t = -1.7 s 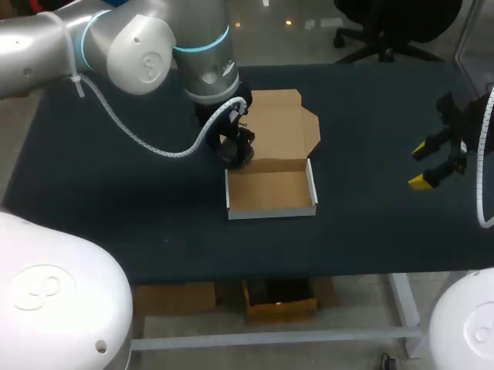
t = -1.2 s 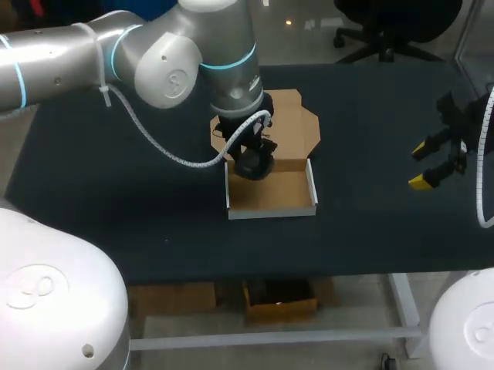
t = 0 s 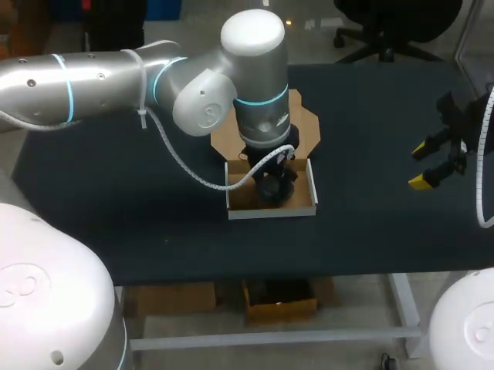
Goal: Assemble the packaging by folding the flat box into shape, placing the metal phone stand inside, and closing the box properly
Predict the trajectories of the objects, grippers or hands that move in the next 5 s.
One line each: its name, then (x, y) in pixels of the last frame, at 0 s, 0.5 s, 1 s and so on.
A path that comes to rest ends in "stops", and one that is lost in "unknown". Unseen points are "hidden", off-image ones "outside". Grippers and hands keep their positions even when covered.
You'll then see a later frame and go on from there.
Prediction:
cardboard mailer box: (268, 156) (268, 156) (268, 156) (268, 156) (268, 156) (268, 156) (268, 156) (268, 156) (268, 156) (269, 160) (271, 166)
dark metal phone stand: (274, 187) (274, 189) (273, 190) (273, 190) (273, 190) (273, 190) (273, 190) (273, 190) (273, 191) (274, 197) (276, 205)
robot's left gripper: (272, 185) (273, 184) (270, 178) (269, 172) (269, 173) (268, 176) (268, 185) (271, 189) (275, 197) (278, 207) (281, 219)

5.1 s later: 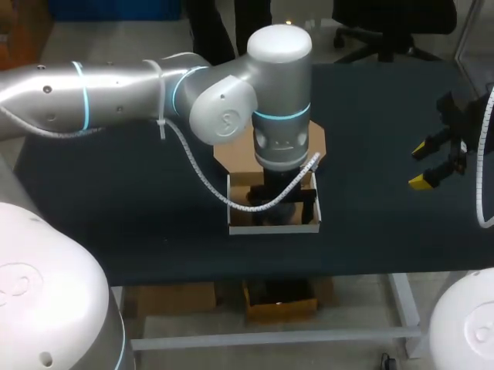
cardboard mailer box: (272, 167) (270, 176) (270, 179) stops
dark metal phone stand: (276, 207) (276, 215) stops
robot's left gripper: (281, 221) (282, 231) (282, 236) (286, 228) (270, 211) (245, 194) (221, 177) (217, 177) (219, 172) (205, 169) (201, 162)
robot's right gripper: (418, 167) (418, 167) (418, 167) (418, 167) (418, 167) (418, 166) (418, 166) (418, 166) (417, 162) (413, 148) (404, 138)

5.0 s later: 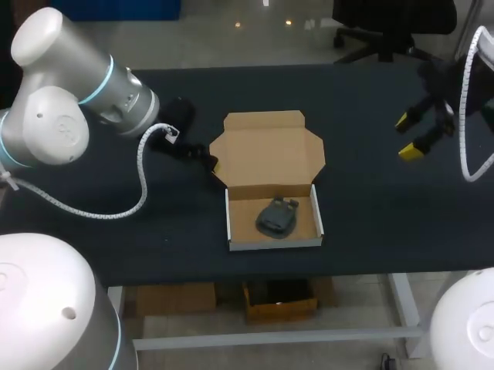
robot's left gripper: (201, 162) (200, 155) (201, 152) (203, 153) (215, 154) (224, 156) (228, 157) (231, 158) stops
robot's right gripper: (404, 138) (396, 134) (392, 128) (384, 124) (379, 121) (376, 120) (375, 119) (374, 119) (373, 119) (372, 119) (370, 117)

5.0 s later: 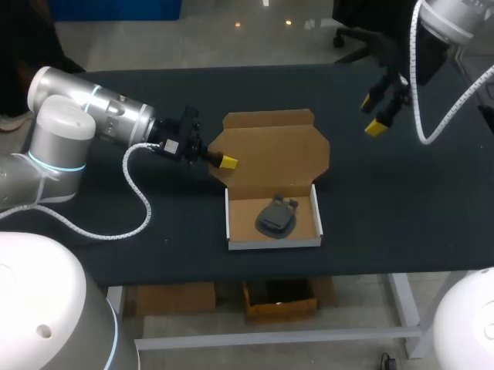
cardboard mailer box: (271, 180) (271, 180) (271, 180) (272, 185) (272, 186) (272, 186) (273, 187) (274, 190) stops
robot's left gripper: (231, 160) (231, 160) (231, 160) (231, 166) (233, 165) (233, 164) (232, 167) (233, 170) stops
robot's right gripper: (370, 117) (359, 103) (339, 92) (329, 89) (328, 90) (325, 90) (322, 89) (319, 89) (315, 89) (305, 86) (297, 83)

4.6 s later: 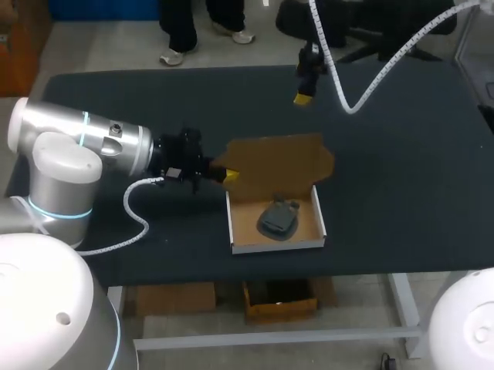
robot's right gripper: (302, 84) (301, 82) (297, 77) (282, 91) (276, 110) (272, 123) (274, 130) (274, 135) (272, 139) (271, 142) (271, 144)

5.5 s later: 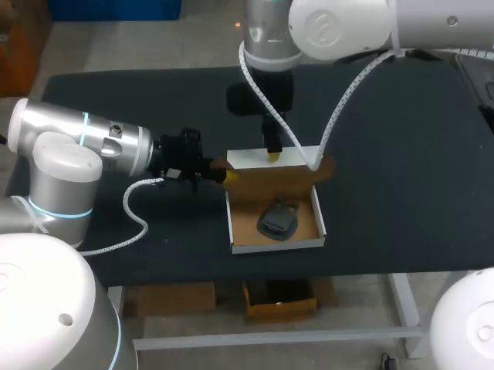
cardboard mailer box: (275, 198) (275, 198) (275, 197) (275, 197) (275, 197) (275, 197) (275, 197) (276, 202) (277, 209) (278, 215) (279, 216)
robot's left gripper: (233, 172) (233, 171) (233, 171) (233, 171) (233, 171) (233, 171) (233, 171) (234, 177) (234, 185) (235, 190) (236, 190)
robot's right gripper: (270, 148) (270, 150) (268, 149) (268, 134) (272, 117) (270, 107) (273, 110) (277, 112) (285, 119) (297, 122) (296, 123)

